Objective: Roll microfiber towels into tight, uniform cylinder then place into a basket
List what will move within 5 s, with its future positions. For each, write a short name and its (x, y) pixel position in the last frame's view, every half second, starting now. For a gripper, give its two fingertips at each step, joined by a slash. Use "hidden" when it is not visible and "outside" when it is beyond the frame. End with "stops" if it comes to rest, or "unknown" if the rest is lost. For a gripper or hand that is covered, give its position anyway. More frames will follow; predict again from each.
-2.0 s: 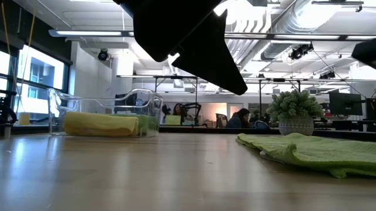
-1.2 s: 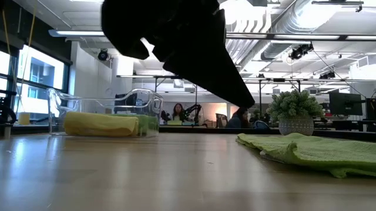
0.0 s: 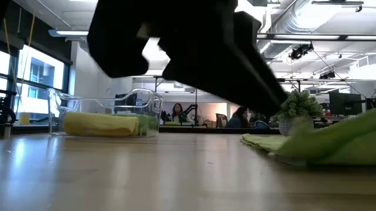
green microfiber towel: (330, 145) (323, 143) (322, 147) (322, 149) (322, 149) (322, 149) (324, 148) (327, 146) (328, 146) (328, 145) (328, 143)
left gripper: (272, 114)/(286, 100) (304, 94)/(312, 87) (325, 139)/(329, 134) (325, 161)/(330, 156) (320, 163)/(325, 158) (320, 163)/(325, 158) (321, 132)/(326, 128) (330, 137)/(335, 133) (331, 154)/(335, 149) (334, 160)/(336, 154) (317, 141)/(321, 134)

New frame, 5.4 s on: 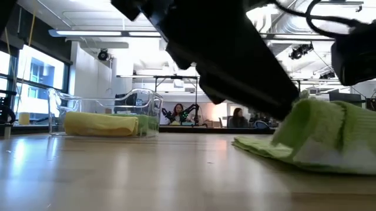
green microfiber towel: (328, 141) (301, 139) (295, 140) (291, 141) (284, 143) (276, 144) (271, 144) (266, 144) (262, 143) (258, 141) (253, 139)
left gripper: (304, 126)/(308, 118) outside (278, 134)/(285, 128) (254, 155)/(257, 151) (250, 155)/(249, 149) (247, 155)/(240, 148) (249, 154)/(239, 146) (254, 152)/(245, 145) (260, 150)/(250, 144) (253, 134)/(247, 127) (237, 109)/(238, 100)
right gripper: outside outside (354, 147)/(358, 142) (343, 144)/(350, 141) outside outside outside outside (337, 159)/(314, 142) (329, 152)/(314, 140) (317, 140)/(314, 135)

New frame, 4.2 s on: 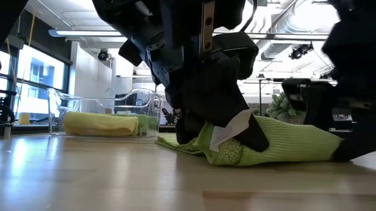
green microfiber towel: (260, 142) (256, 140) (251, 138) (258, 139) (273, 140) (281, 141) (282, 143) (282, 144) (282, 146) (285, 146) (289, 144)
left gripper: (263, 149)/(253, 143) (247, 124)/(244, 116) (231, 99)/(235, 89) (219, 120)/(224, 113) (217, 155)/(221, 151) (225, 160)/(229, 155) (228, 160)/(232, 155) (230, 160)/(234, 155) (231, 160)/(236, 155) (229, 147)/(232, 143) (231, 134)/(236, 130)
right gripper: (337, 159)/(314, 142) (324, 147)/(314, 138) (312, 135)/(314, 134) (313, 130)/(320, 132) (327, 125)/(321, 125) (343, 124)/(315, 119) (355, 138)/(316, 128) (355, 142)/(314, 129) (354, 151)/(325, 138) (356, 160)/(342, 147) (359, 160)/(353, 147)

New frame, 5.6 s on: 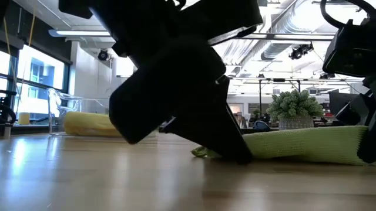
green microfiber towel: (293, 145) (295, 152) (293, 147) (291, 146) (291, 146) (291, 145) (291, 144) (291, 143) (294, 145) (295, 149) (295, 144)
left gripper: (245, 163)/(250, 157) (245, 165)/(244, 156) (242, 156)/(235, 148) (245, 155)/(236, 147) (243, 154)/(237, 144) (234, 151)/(235, 137) (224, 147)/(234, 130) (241, 146)/(250, 122) (252, 157)/(257, 133) (255, 157)/(257, 142) (247, 151)/(241, 142)
right gripper: (363, 160)/(356, 147) outside outside (375, 126)/(343, 113) (372, 135)/(345, 123) (364, 146)/(347, 134) (356, 156)/(349, 144) (352, 158)/(349, 146) (352, 158)/(348, 146) (359, 159)/(353, 146) outside

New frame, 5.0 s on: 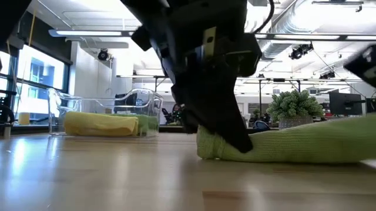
green microfiber towel: (295, 144) (294, 143) (294, 143) (287, 146) (281, 143) (281, 140) (284, 144) (293, 146) (300, 144) (296, 141) (288, 143)
left gripper: (247, 151)/(241, 142) (247, 150)/(239, 142) (247, 150)/(238, 141) (247, 146)/(237, 138) (236, 129)/(226, 124) (200, 108)/(213, 112) (227, 141)/(238, 127) (241, 150)/(246, 136) (246, 150)/(244, 143) (247, 144)/(241, 138) (248, 144)/(241, 138)
right gripper: outside outside (375, 145)/(349, 123) (358, 159)/(334, 139) (347, 162)/(333, 143) (338, 158)/(334, 143) (337, 158)/(335, 144) (351, 153)/(345, 139) (374, 135)/(363, 124) (373, 128)/(359, 116) (367, 145)/(337, 129)

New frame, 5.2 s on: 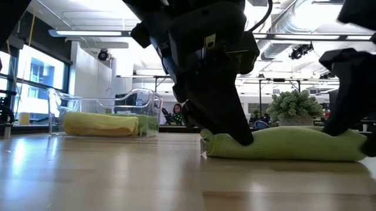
green microfiber towel: (285, 144) (284, 145) (281, 144) (269, 141) (253, 140) (258, 140) (267, 140) (277, 140) (270, 139) (260, 139) (249, 138)
left gripper: (248, 144)/(241, 138) (248, 144)/(241, 138) (240, 138)/(232, 133) (216, 120)/(223, 117) (216, 126)/(221, 114) (218, 135)/(217, 121) (218, 142)/(213, 130) (219, 149)/(209, 139) (203, 146)/(197, 136) (184, 141)/(183, 130) (164, 136)/(168, 124)
right gripper: (365, 152)/(328, 134) (358, 158)/(328, 138) (352, 162)/(331, 142) (344, 160)/(338, 145) (323, 158)/(320, 144) (333, 142)/(324, 129) (352, 123)/(336, 111) (372, 103)/(348, 93) (363, 117)/(339, 104) (346, 139)/(325, 121) (330, 160)/(312, 138)

